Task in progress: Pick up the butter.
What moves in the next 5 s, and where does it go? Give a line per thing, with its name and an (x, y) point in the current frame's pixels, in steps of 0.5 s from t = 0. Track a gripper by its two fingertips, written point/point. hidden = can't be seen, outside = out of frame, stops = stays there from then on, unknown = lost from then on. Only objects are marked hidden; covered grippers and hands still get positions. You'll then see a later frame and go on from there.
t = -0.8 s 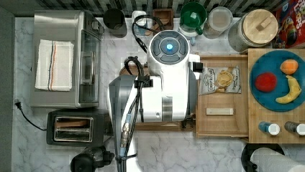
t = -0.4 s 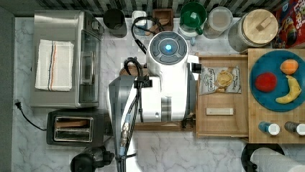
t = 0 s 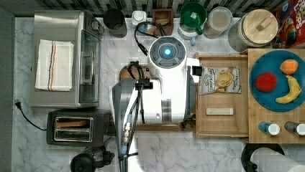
gripper: (170, 82)/(167, 79) (181, 93)/(178, 90) (203, 97)/(200, 93) (228, 105)/(225, 100) (243, 108)/(236, 91) (245, 114)/(239, 91) (238, 120)/(234, 99) (229, 119)/(226, 99) (226, 119)/(225, 100) (225, 115)/(225, 105) (227, 112)/(227, 108)

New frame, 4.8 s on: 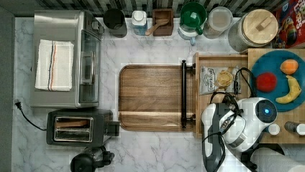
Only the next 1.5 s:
gripper: (226, 113)/(225, 108) (228, 113)/(227, 109) (227, 120)/(226, 117) (221, 102)/(221, 98)

